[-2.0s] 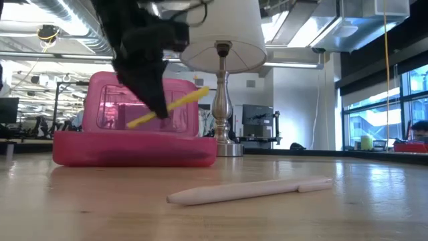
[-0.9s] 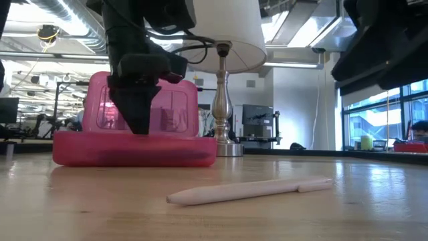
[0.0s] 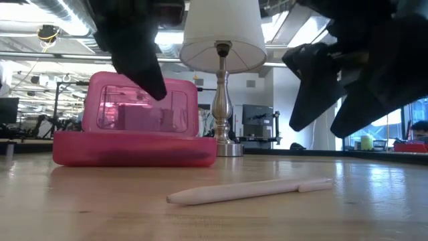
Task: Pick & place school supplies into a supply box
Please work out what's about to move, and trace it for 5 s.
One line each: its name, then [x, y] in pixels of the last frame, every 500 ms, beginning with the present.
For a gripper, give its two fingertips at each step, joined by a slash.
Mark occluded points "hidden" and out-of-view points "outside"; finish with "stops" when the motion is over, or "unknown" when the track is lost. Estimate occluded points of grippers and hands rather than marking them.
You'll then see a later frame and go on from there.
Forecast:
pale pink pen: [250, 191] [250, 191] [250, 191] [251, 189] [255, 189] [247, 189] [247, 189] [253, 189] [258, 189] stops
robot's left gripper: [162, 99]/[162, 96] [160, 89]/[160, 85] [161, 88]/[162, 84] [164, 86]/[164, 82] [164, 86]/[164, 82] [163, 83]/[163, 78] [162, 83]/[162, 78] [158, 81]/[157, 77] [177, 70]/[176, 65] [190, 119]/[188, 113] [226, 142]/[229, 137]
robot's right gripper: [332, 131]/[294, 126] [332, 152]/[293, 144] [333, 169]/[294, 158] [333, 213]/[302, 198] [324, 210]/[310, 203] [311, 197]/[303, 193] [318, 203]/[307, 197] [313, 185]/[312, 184] [321, 187]/[316, 186] [322, 190]/[320, 189] [320, 189]/[319, 189]

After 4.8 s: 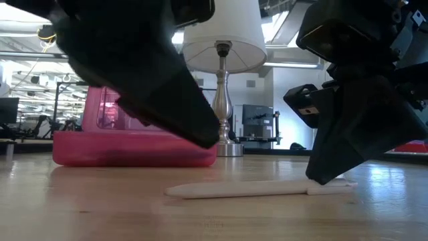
pale pink pen: [261, 189] [261, 189] [261, 189] [261, 189] [261, 189] [261, 189] [261, 187] [260, 185] [258, 185] [251, 66] [209, 95]
robot's left gripper: [214, 140]/[213, 132] [223, 150]/[225, 146] [223, 150]/[230, 142] [232, 135]/[253, 115] [209, 97]/[225, 80] [209, 172]/[228, 183] [207, 191]/[219, 204] [210, 206]/[211, 208] [212, 194]/[213, 196] [219, 67]/[220, 65] [151, 76]/[152, 76]
robot's right gripper: [321, 189]/[320, 189] [321, 189]/[319, 189] [321, 190]/[319, 189] [318, 188]/[316, 187] [316, 187]/[314, 186] [315, 186]/[313, 185] [314, 186]/[312, 185] [312, 184]/[310, 184] [348, 70]/[346, 71] [372, 56]/[370, 57] [369, 57]/[366, 59]

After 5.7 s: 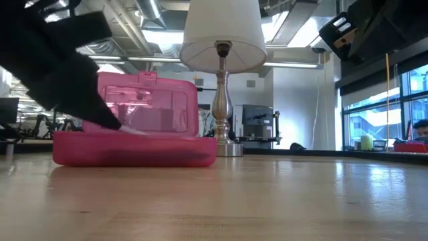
robot's left gripper: [117, 124]/[118, 125] [110, 133]/[112, 135] [115, 123]/[117, 127] [129, 96]/[127, 98] [123, 102]/[119, 103] [100, 126]/[97, 126] [132, 130]/[140, 130] [114, 146]/[119, 150] [112, 148]/[117, 150] [112, 148]/[114, 150] [111, 149]/[111, 149]
robot's right gripper: [357, 59]/[355, 60] [358, 59]/[355, 60] [358, 59]/[355, 60] [358, 59]/[355, 60] [359, 71]/[357, 72] [362, 113]/[360, 113] stops

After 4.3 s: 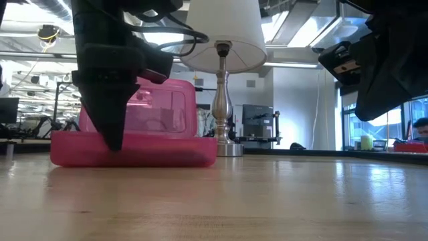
pink plastic supply box: [134, 122] [134, 122] [147, 123] [148, 123] [143, 123] [138, 123] [137, 118] [139, 119] [147, 117] [151, 115] [151, 115]
robot's left gripper: [113, 148]/[116, 150] [112, 149]/[112, 149] [113, 147]/[113, 147] [94, 136]/[94, 136] [63, 169]/[63, 169] [29, 175]/[28, 175] [32, 175]/[29, 176] [65, 159]/[54, 159] [107, 150]/[86, 149] [120, 141]/[102, 137] [110, 111]/[87, 99]
robot's right gripper: [364, 115]/[361, 116] [364, 115]/[361, 116] [364, 116]/[361, 116] [322, 112]/[322, 112] [281, 115]/[281, 115] [242, 86]/[242, 86] [234, 65]/[234, 66] [236, 62]/[236, 63] [239, 49]/[238, 50] [243, 43]/[242, 44] [243, 43]/[243, 45]

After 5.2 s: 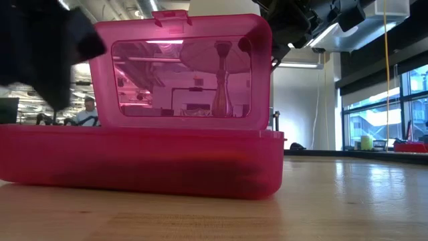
pink plastic supply box: [151, 115] [151, 115] [151, 115] [152, 115] [158, 114] [163, 114] [156, 150] [149, 152] [150, 152] [151, 152] [144, 152]
robot's left gripper: [66, 108]/[23, 86] outside outside [17, 182]/outside [52, 177]/[34, 177] [53, 177]/[36, 177] [52, 179]/[33, 181] outside [121, 25]/outside [133, 117]/[127, 111] [112, 118]/[105, 105]
robot's right gripper: [243, 43]/[243, 45] [244, 42]/[244, 44] [244, 42]/[244, 44] [244, 42]/[244, 44] [252, 31]/[251, 33] [243, 68]/[242, 69] [239, 110]/[238, 111] [241, 132]/[240, 132] [246, 138]/[245, 138] [250, 139]/[249, 139] [251, 144]/[249, 145]

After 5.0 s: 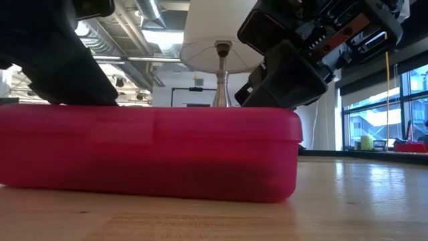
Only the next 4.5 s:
pink plastic supply box: [144, 152] [139, 152] [142, 152] [148, 151] [155, 150] stops
robot's left gripper: [112, 118]/[105, 105] [101, 114]/[93, 97] [94, 114]/[84, 95] [94, 101]/[79, 82] [128, 8]/outside [167, 16]/outside [146, 28]/[135, 12] [140, 45]/[132, 34] [140, 51]/[134, 42] [130, 48]/[125, 40]
robot's right gripper: [251, 144]/[249, 145] [251, 145]/[250, 146] [252, 146]/[250, 147] [255, 123]/[253, 124] [268, 27]/[266, 29] outside [401, 2]/[398, 4] [379, 36]/[377, 37] [376, 44]/[374, 45] [385, 42]/[383, 43]

